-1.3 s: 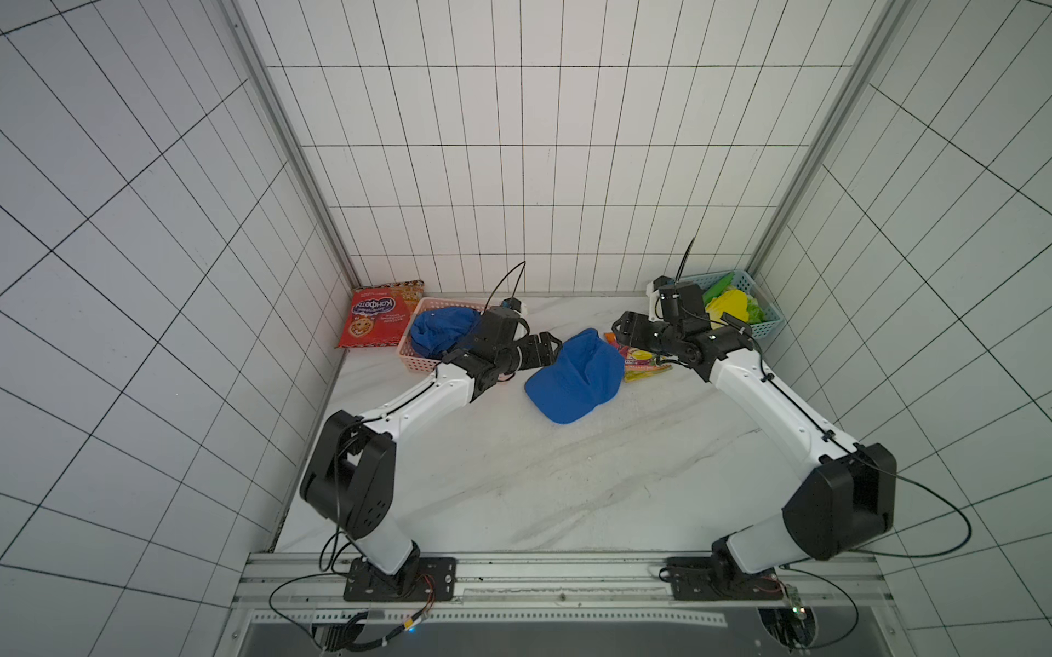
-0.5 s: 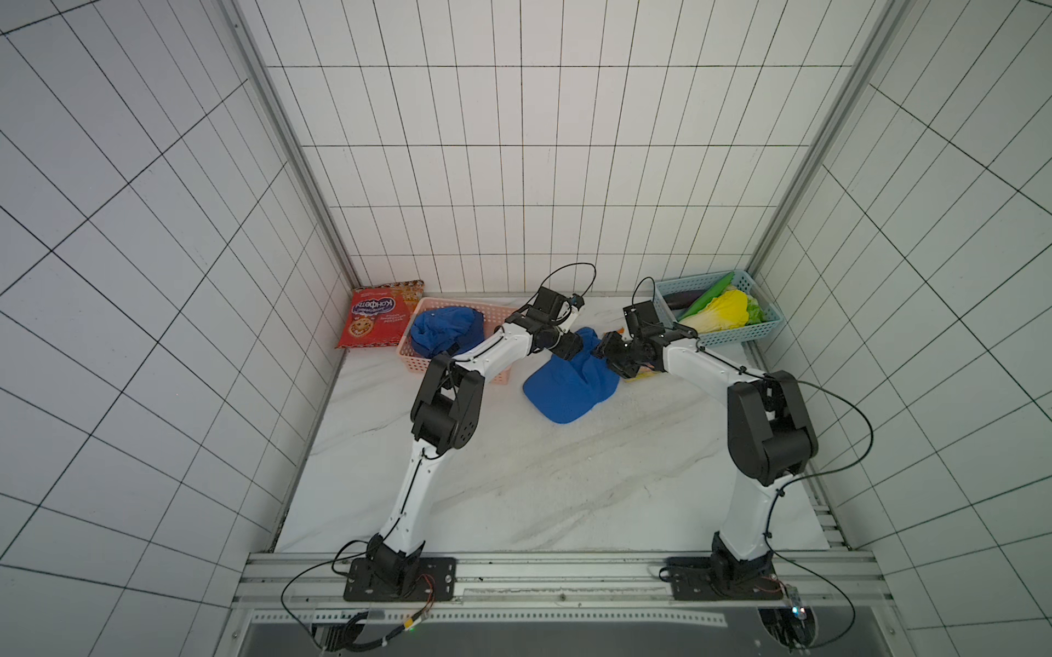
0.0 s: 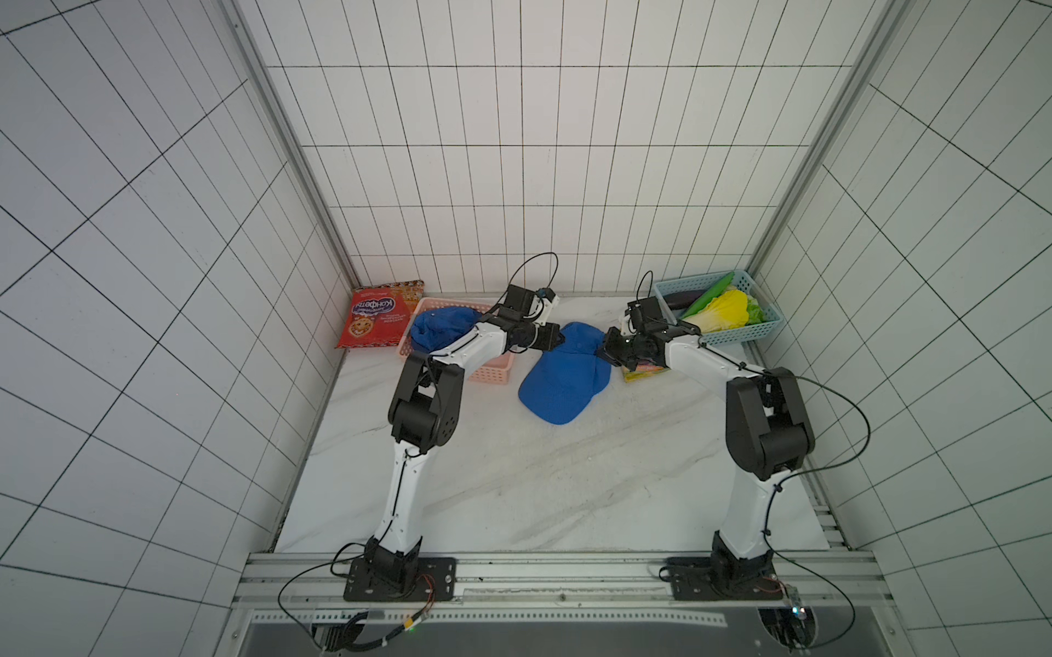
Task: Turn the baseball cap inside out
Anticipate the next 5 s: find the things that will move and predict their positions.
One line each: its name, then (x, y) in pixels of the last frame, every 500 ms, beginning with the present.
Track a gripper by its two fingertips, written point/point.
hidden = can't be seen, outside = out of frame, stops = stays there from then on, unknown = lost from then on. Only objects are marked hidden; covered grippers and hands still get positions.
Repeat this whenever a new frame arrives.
blue baseball cap: (447, 332) (448, 333) (448, 334) (449, 335) (449, 335) (449, 335) (452, 339) (460, 335) (491, 331) (539, 354) (562, 371)
robot's left gripper: (563, 340)/(564, 340) (559, 337)/(559, 337) (547, 333)/(554, 325) (529, 316)/(550, 307) (433, 298)/(468, 292) (416, 312)/(451, 316) (445, 326)/(468, 333) (457, 329)/(458, 330) (487, 298)/(488, 299) (555, 329)/(556, 331) (575, 334)/(576, 336)
robot's right gripper: (599, 352)/(600, 353) (599, 343)/(603, 347) (608, 338)/(624, 349) (616, 342)/(639, 350) (601, 373)/(630, 366) (588, 380)/(617, 371) (583, 385)/(612, 377) (586, 382)/(615, 374) (596, 358)/(625, 348) (586, 337)/(611, 323) (579, 370)/(592, 363)

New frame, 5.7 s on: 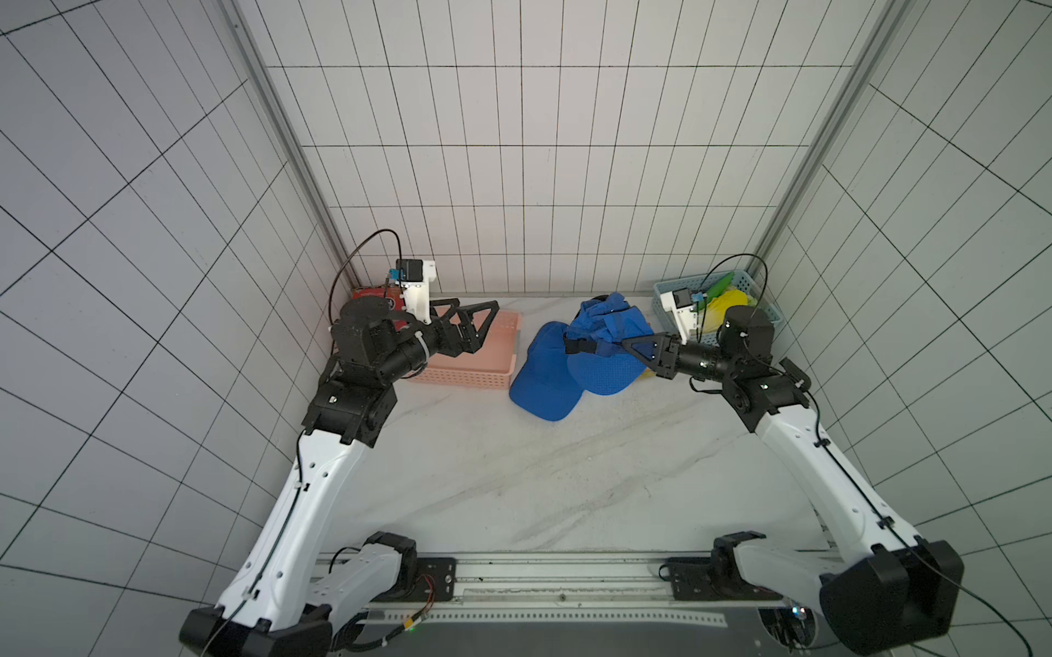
blue baseball cap: (608, 343) (598, 343) (592, 340) (585, 337) (578, 336) (570, 335) (566, 339) (566, 347) (567, 356) (565, 362) (570, 366)
robot's left gripper: (461, 302)/(497, 306) (514, 339)/(527, 328) (552, 349)/(555, 344) (554, 350)/(554, 350) (527, 340)/(527, 340) (544, 346)/(545, 346) (552, 349)/(552, 349) (553, 366)/(554, 366) (557, 379)/(558, 379) (551, 381)/(552, 381) (548, 391)/(549, 391)
robot's right gripper: (621, 343)/(622, 342) (615, 343)/(615, 342) (610, 348)/(610, 346) (611, 342)/(613, 339) (622, 360)/(652, 339) (578, 381)/(612, 348) (576, 372)/(606, 337) (580, 337)/(620, 306) (574, 332)/(607, 303) (577, 342)/(587, 331) (596, 351)/(598, 349)

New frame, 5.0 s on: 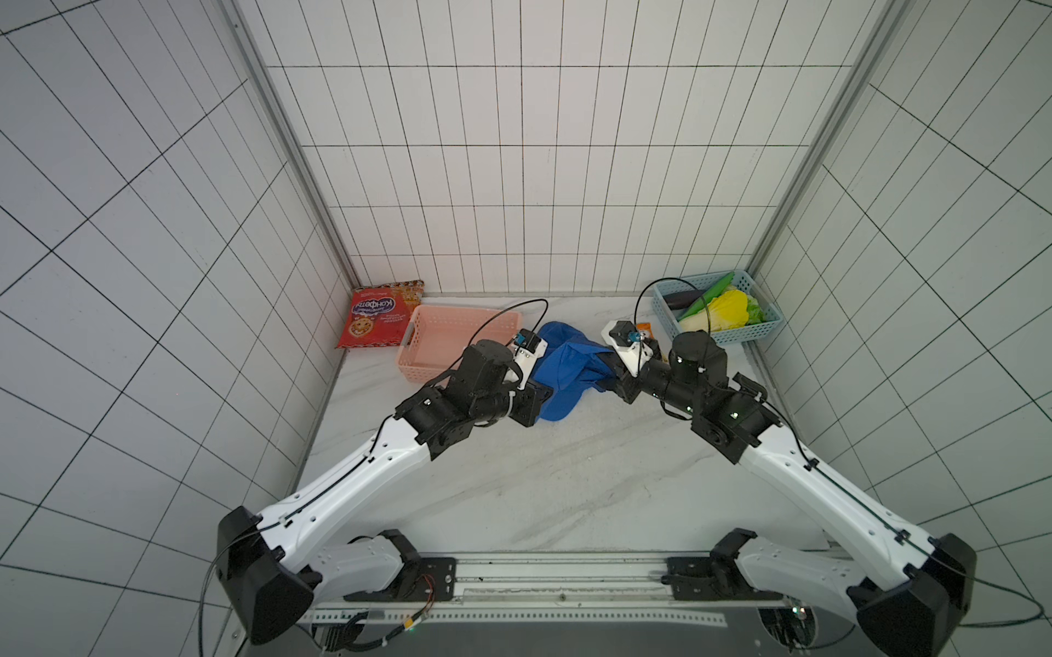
blue baseball cap: (570, 366) (565, 368) (583, 388) (594, 398) (596, 392) (588, 390) (577, 390) (565, 389) (563, 385) (559, 379) (556, 376)
robot's left gripper: (548, 391)/(549, 391) (546, 386)/(548, 387) (521, 377)/(544, 377) (515, 384)/(541, 389) (575, 378)/(588, 382) (587, 367)/(596, 367) (599, 372)/(599, 372) (574, 354)/(575, 353) (568, 349)/(569, 349) (566, 347)/(566, 347) (547, 347)/(547, 347)
robot's right gripper: (596, 351)/(598, 349) (579, 378)/(579, 377) (575, 367)/(576, 366) (585, 352)/(585, 352) (583, 345)/(583, 345) (583, 346)/(583, 346) (583, 343)/(583, 343) (629, 321)/(643, 322) (599, 377)/(632, 370) (579, 384)/(616, 369) (602, 367)/(604, 367)

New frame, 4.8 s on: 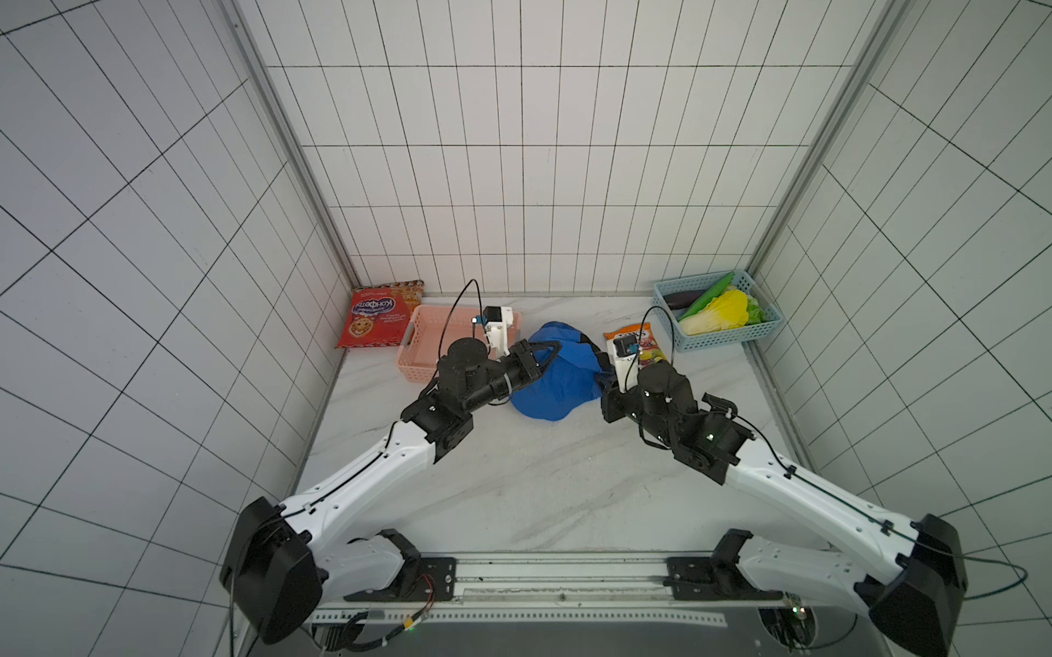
blue baseball cap: (556, 374) (557, 378) (590, 417) (567, 393) (574, 398) (582, 394) (575, 388) (600, 381) (596, 385) stops
robot's left gripper: (558, 346)/(559, 345) (529, 348)/(530, 348) (505, 355)/(521, 341) (533, 379)/(550, 385) (562, 379)/(577, 384) (587, 368)/(597, 368) (577, 362)/(578, 362) (558, 367)/(564, 368) (578, 364)/(591, 373) (596, 373)/(607, 382) (597, 380)/(607, 388)
robot's right gripper: (595, 375)/(601, 374) (584, 378)/(585, 377) (584, 386)/(585, 386) (583, 376)/(583, 376) (583, 373)/(583, 372) (583, 371)/(583, 371) (592, 363)/(592, 363) (603, 356)/(603, 356) stops

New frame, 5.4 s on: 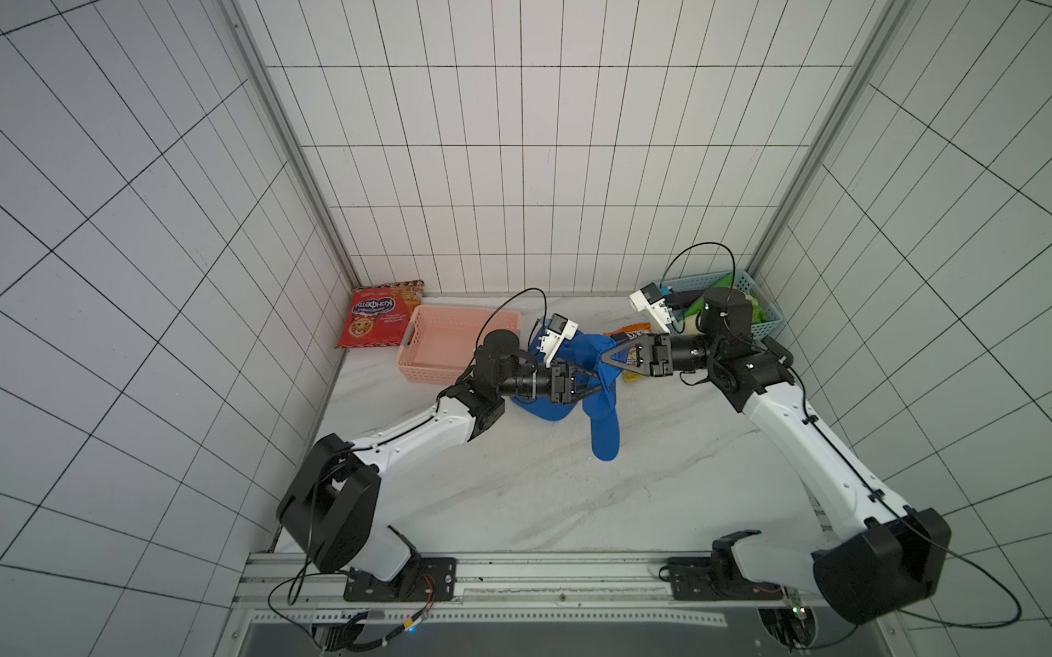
blue baseball cap: (595, 388) (593, 396) (585, 396) (576, 396) (570, 394) (577, 384) (598, 343) (596, 319) (572, 319) (549, 319) (542, 346)
robot's left gripper: (602, 378)/(609, 383) (598, 377)/(598, 377) (590, 377)/(590, 377) (566, 375)/(567, 375) (568, 360)/(568, 360) (581, 352)/(582, 351) (526, 353)/(536, 330) (558, 355)/(556, 327) (569, 314)/(566, 302) (529, 307)/(529, 306) (516, 333)/(516, 333)
robot's right gripper: (601, 357)/(601, 357) (604, 354)/(605, 356) (607, 351)/(607, 351) (619, 347)/(622, 351) (605, 360)/(619, 367) (570, 388)/(579, 383) (601, 336)/(603, 336) (599, 293)/(600, 293) (610, 296)/(612, 296) (619, 354)/(641, 355) (620, 364)/(630, 373)

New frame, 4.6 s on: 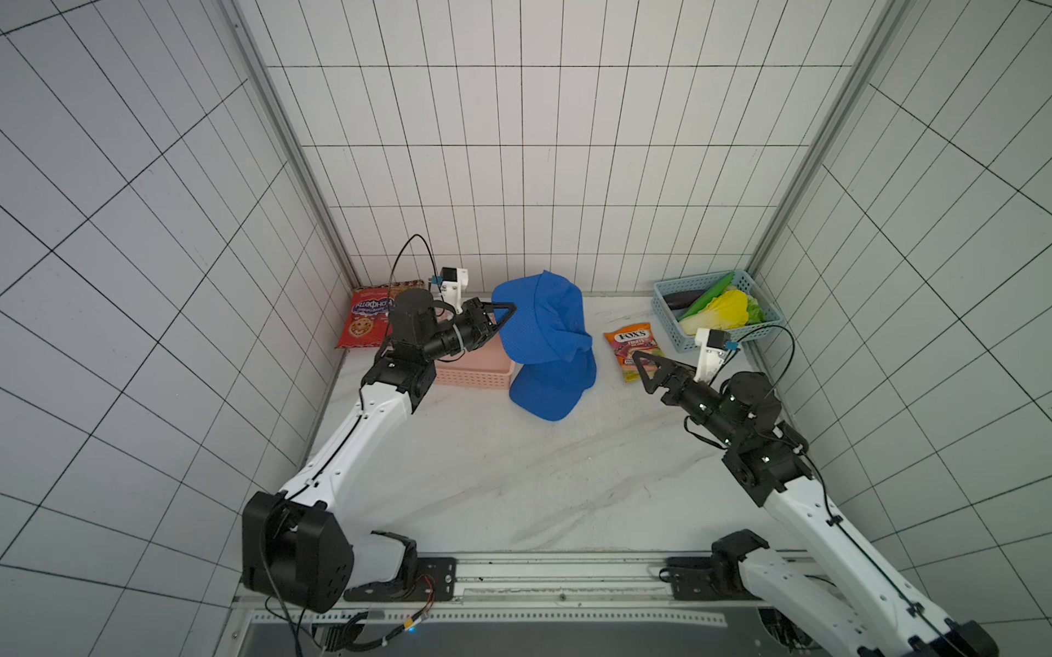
blue baseball cap: (542, 319) (545, 345) (555, 344) (564, 351) (559, 351) (552, 362) (567, 393) (592, 430) (574, 454) stops
robot's left gripper: (515, 309)/(516, 309) (518, 331)/(518, 332) (526, 330)/(527, 331) (543, 338)/(543, 339) (513, 332)/(513, 332) (502, 345)/(502, 345) (530, 376)/(530, 376) (564, 407)/(565, 406) (522, 459)/(531, 435) (484, 426)/(501, 393) (568, 428)/(594, 443)
robot's right gripper: (634, 354)/(655, 359) (613, 364)/(622, 370) (591, 360)/(599, 362) (581, 344)/(588, 348) (591, 338)/(591, 338) (605, 351)/(606, 351) (614, 384)/(615, 384) (630, 412)/(631, 412) (593, 424)/(602, 423) (607, 400)/(633, 403) (617, 432)/(632, 446)

